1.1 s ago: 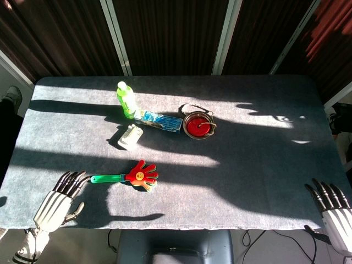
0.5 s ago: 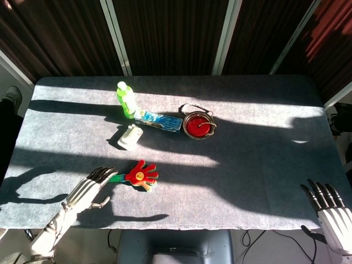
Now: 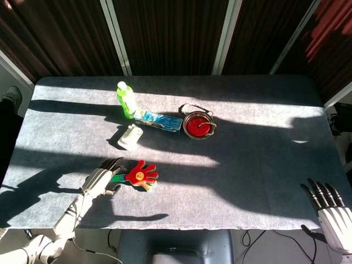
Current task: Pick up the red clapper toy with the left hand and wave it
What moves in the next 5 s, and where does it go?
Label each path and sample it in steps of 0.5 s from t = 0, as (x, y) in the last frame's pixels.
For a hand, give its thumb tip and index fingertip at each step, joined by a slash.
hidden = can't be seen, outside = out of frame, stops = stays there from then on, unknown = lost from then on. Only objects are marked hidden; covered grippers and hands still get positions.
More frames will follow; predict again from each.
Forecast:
red hand-shaped clapper toy with green handle: (129, 177) (129, 177) (128, 176) (129, 174) (130, 170) (101, 152) (111, 160) (126, 169) (109, 156) (108, 155) (128, 165)
left robot hand: (119, 186)/(121, 168) (122, 183)/(125, 170) (122, 182)/(124, 171) (122, 180)/(125, 171) (125, 177)/(128, 168) (108, 166)/(105, 153) (114, 171)/(112, 160) (119, 177)/(123, 167) (108, 172)/(109, 158) (109, 173)/(108, 158) (123, 173)/(125, 162)

